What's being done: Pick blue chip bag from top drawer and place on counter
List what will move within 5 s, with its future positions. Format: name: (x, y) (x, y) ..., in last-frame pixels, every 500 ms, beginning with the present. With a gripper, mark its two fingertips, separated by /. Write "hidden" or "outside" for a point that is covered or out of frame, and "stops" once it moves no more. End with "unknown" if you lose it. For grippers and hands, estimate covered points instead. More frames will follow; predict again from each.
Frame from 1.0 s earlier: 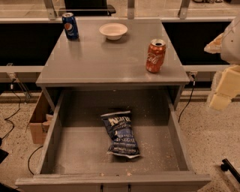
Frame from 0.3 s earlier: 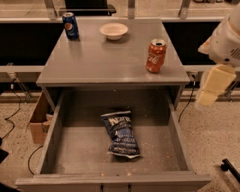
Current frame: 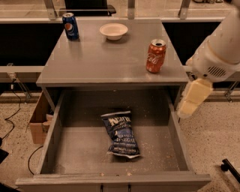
blue chip bag: (121, 134) (121, 134) (121, 134) (119, 135) (117, 136) (119, 130) (130, 113) (143, 83) (143, 49) (123, 26) (108, 27)
robot gripper: (182, 116)/(180, 105) (152, 132)/(151, 122) (131, 150)/(131, 140) (124, 151)/(124, 141) (117, 152)/(118, 142) (121, 140)/(122, 135) (132, 121)/(133, 118) (147, 92)/(150, 87) (148, 57)/(150, 52) (129, 34)/(131, 30) (113, 33)/(114, 29)

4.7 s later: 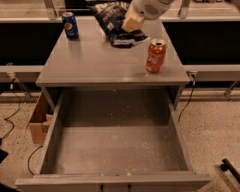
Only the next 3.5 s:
blue chip bag: (118, 24) (103, 29) (97, 38) (97, 48) (96, 59) stops
robot gripper: (123, 30)/(125, 26) (108, 35)/(109, 31) (102, 39)/(103, 35) (101, 42)/(102, 37) (100, 46)/(101, 40) (100, 56)/(101, 44) (109, 52)/(110, 40) (118, 48)/(118, 36)

